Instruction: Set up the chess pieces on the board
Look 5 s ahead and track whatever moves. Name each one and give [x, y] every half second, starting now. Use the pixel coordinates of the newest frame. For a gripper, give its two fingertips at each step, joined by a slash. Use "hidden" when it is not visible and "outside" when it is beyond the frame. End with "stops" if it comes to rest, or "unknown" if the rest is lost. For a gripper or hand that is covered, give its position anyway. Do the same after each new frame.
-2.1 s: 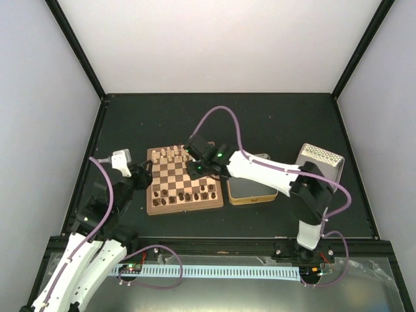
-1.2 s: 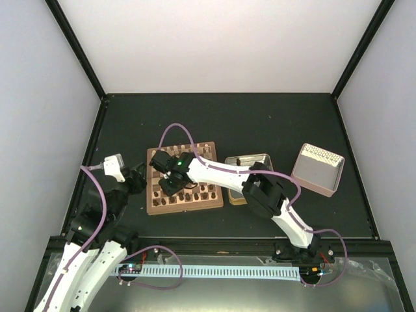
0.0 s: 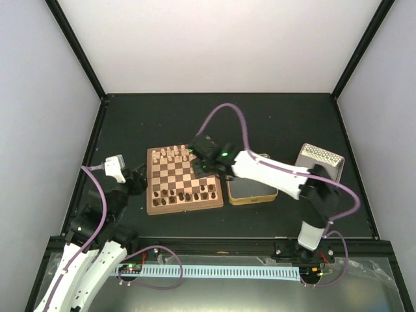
tall dark chess piece: hidden hidden hidden hidden [240, 180] [239, 179] hidden hidden hidden [214, 158] [194, 169]
left gripper: [143, 164]/[146, 166] [156, 161]/[158, 163] [159, 160]/[161, 163] [160, 160]/[162, 162] [166, 161]/[168, 163] [178, 162]/[179, 164] [181, 162]/[181, 164] [183, 163]/[184, 166] [196, 166]/[196, 169] [197, 156]/[197, 159] [180, 160]/[181, 163]
right gripper: [194, 174]/[198, 178] [232, 171]/[236, 175] [231, 171]/[235, 174] [232, 173]/[237, 176] [234, 176]/[238, 179] [234, 175]/[238, 178] [232, 174]/[236, 178] [231, 172]/[234, 175] [235, 162]/[237, 164] [213, 156]/[214, 159] [194, 168]/[195, 171]

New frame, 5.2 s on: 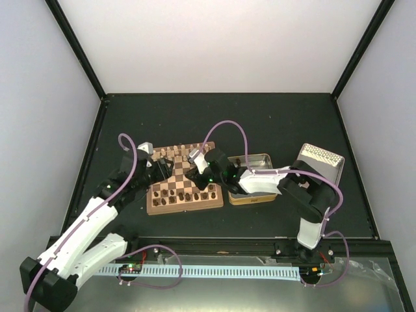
tall dark chess piece: [185, 174] hidden hidden hidden hidden hidden [182, 195] stops
left gripper: [172, 161]/[174, 164] [180, 169]/[181, 171] [189, 176]/[189, 179] [189, 180]/[188, 182] [185, 184]/[183, 186] [182, 188]/[179, 190] [183, 191]/[179, 193] [183, 188]/[179, 190] [181, 180]/[178, 183] [184, 177]/[182, 180] [195, 169]/[193, 172]
right gripper: [185, 174]/[186, 176] [196, 168]/[198, 173] [207, 162]/[210, 169] [219, 162]/[220, 174] [224, 162]/[224, 177] [224, 162]/[225, 177] [225, 162]/[225, 177] [228, 167]/[229, 179] [231, 175]/[234, 181] [228, 176]/[232, 180] [223, 171]/[225, 175]

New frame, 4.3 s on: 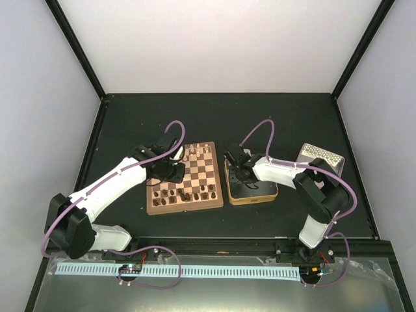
dark chess pawn: hidden hidden hidden [214, 164] [211, 167] [209, 167] [198, 171] [188, 184] [187, 189] stops
left gripper: [181, 179]/[178, 183] [191, 171]/[189, 175] [202, 163]/[201, 167] [213, 156]/[212, 159] [213, 159]/[213, 163] [212, 164]/[210, 167] [199, 167]/[197, 170] [190, 182]/[186, 183] [190, 187]/[186, 188] [191, 186]/[187, 188] [191, 179]/[188, 182]
right gripper: [230, 177]/[234, 181] [225, 173]/[227, 176] [219, 168]/[221, 171] [214, 163]/[214, 166] [211, 167]/[211, 170] [214, 166]/[212, 171] [226, 164]/[220, 176] [228, 171]/[235, 186] [228, 170]/[235, 186] [229, 169]/[235, 185] [234, 163]/[237, 175]

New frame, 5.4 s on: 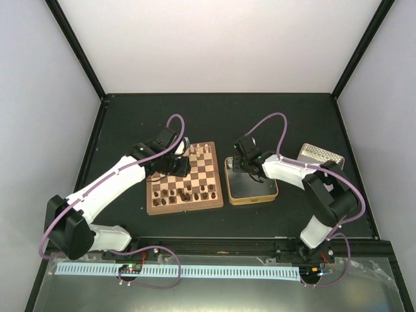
dark chess pawn: hidden hidden hidden [214, 164] [207, 165] [210, 161] [212, 156] [211, 150] [209, 150] [206, 151] hidden
left gripper: [190, 170]/[187, 176] [192, 166]/[188, 174] [192, 162]/[191, 167] [205, 158]/[205, 162] [212, 160]/[211, 163] [211, 156]/[210, 159] [210, 150]/[210, 153] [209, 146]/[209, 150] [209, 146]/[208, 149] [193, 150]/[194, 153] [165, 157]/[167, 160]
right gripper: [233, 164]/[235, 172] [231, 166]/[234, 170] [235, 171]/[237, 175] [218, 165]/[218, 168] [208, 165]/[207, 169] [211, 160]/[211, 165] [215, 153]/[213, 159] [212, 148]/[211, 152] [210, 149]/[209, 152] [203, 155]/[204, 158] [195, 172]/[197, 175]

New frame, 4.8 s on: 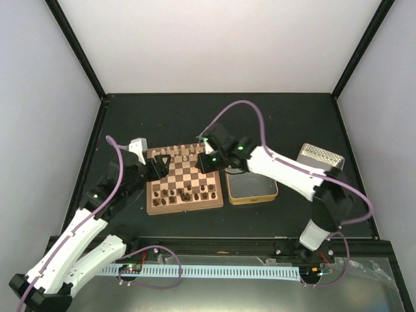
left gripper: [169, 155]/[171, 158] [157, 161]/[159, 164] [156, 162]/[157, 166] [160, 167]/[160, 171] [171, 177]/[170, 182] [184, 193]/[182, 198] [184, 195]/[181, 200] stops
right gripper: [196, 164]/[198, 168] [192, 188]/[196, 190] [192, 190]/[196, 192] [190, 187]/[195, 189] [192, 185]/[196, 188] [199, 185]/[203, 188] [203, 185]/[207, 188] stops

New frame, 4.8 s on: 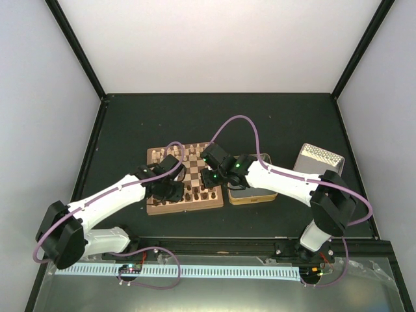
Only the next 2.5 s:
left gripper: [182, 196]/[179, 200] [183, 197]/[179, 201] [183, 196]/[179, 200] [145, 185]/[153, 187] [104, 174]/[124, 174] [75, 166]/[104, 164]
right gripper: [203, 185]/[208, 189] [203, 185]/[208, 189] [203, 185]/[208, 189] [244, 173]/[257, 177] [288, 160]/[311, 165] [319, 151]/[348, 157]

